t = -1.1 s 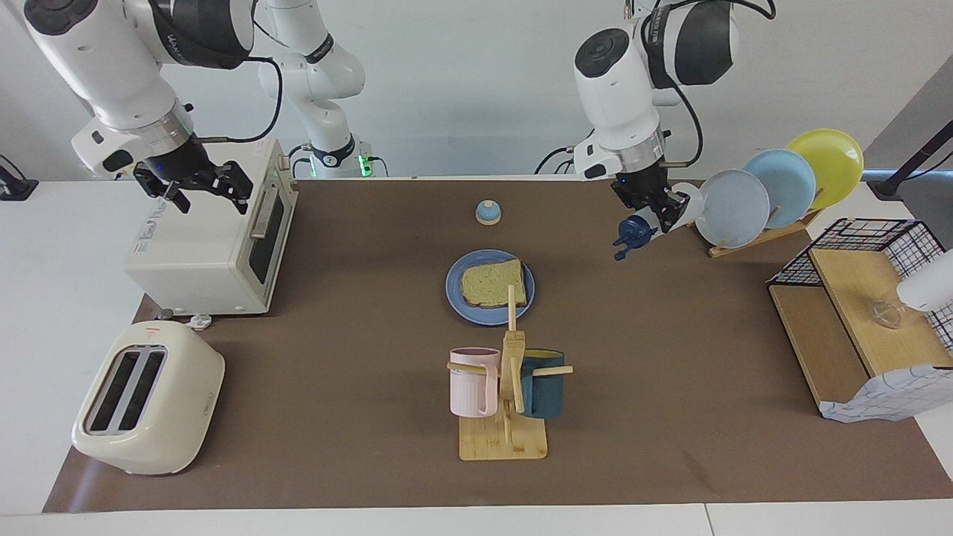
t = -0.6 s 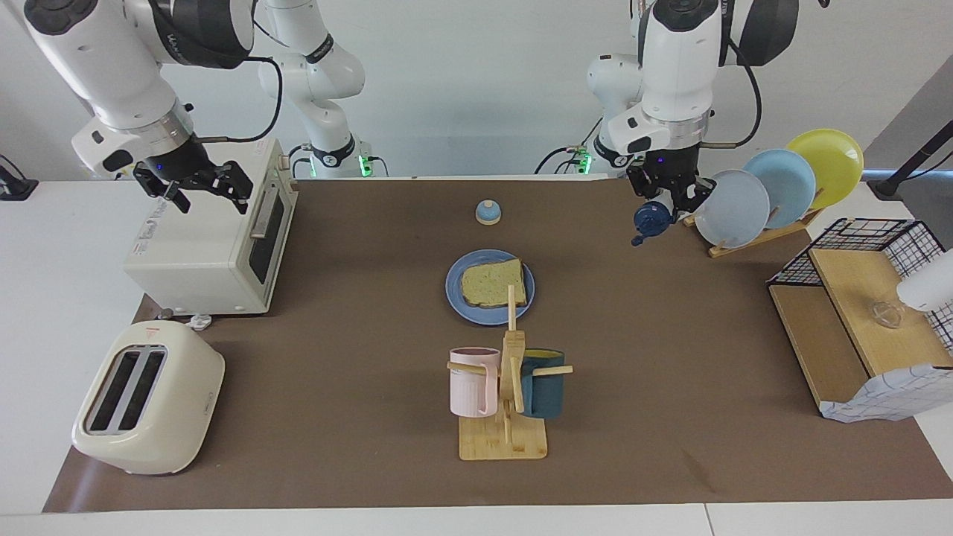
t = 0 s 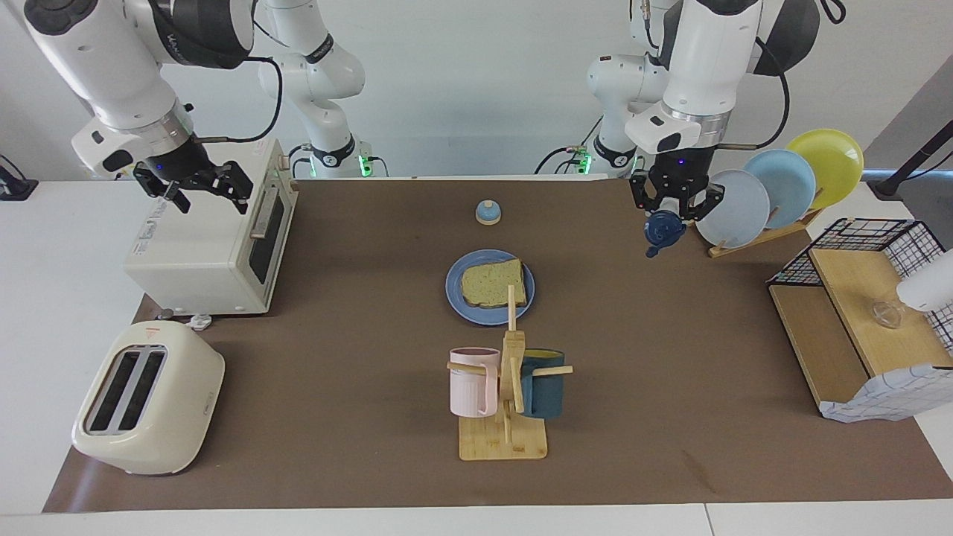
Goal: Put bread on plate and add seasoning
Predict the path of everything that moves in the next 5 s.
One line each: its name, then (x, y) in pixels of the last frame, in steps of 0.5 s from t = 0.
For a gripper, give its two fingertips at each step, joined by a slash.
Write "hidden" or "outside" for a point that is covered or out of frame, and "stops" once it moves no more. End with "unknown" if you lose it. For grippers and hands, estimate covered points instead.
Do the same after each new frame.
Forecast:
seasoning bottle with blue cap: (667, 226) (665, 265) (656, 289) (648, 310) (647, 330) (649, 352) (651, 369) stops
robot's left gripper: (660, 233)/(679, 237) (659, 272)/(678, 275) (651, 298)/(668, 300) (639, 336)/(655, 338) (647, 348)/(663, 349) (643, 353)/(659, 355) (647, 377)/(663, 379) (649, 376)/(685, 380) (643, 371)/(689, 377) (639, 368)/(684, 374) (640, 358)/(684, 363)

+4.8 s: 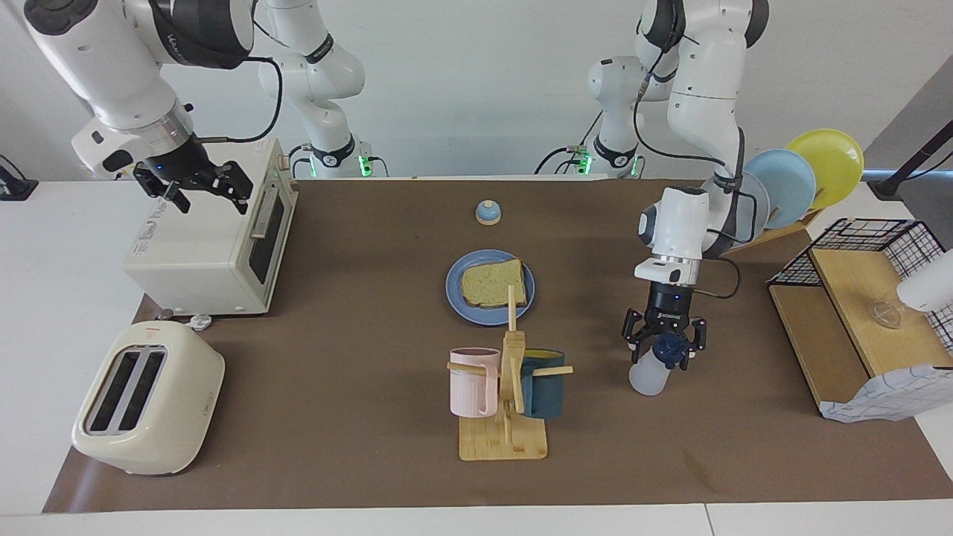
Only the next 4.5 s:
robot's left gripper: (639, 362)/(684, 368) (643, 344)/(688, 349) (640, 317)/(684, 322) (643, 305)/(688, 308) (652, 280)/(698, 282) (662, 265)/(710, 265) (676, 236)/(725, 236) (684, 198)/(735, 198) (689, 177)/(741, 178) (689, 192)/(739, 193)

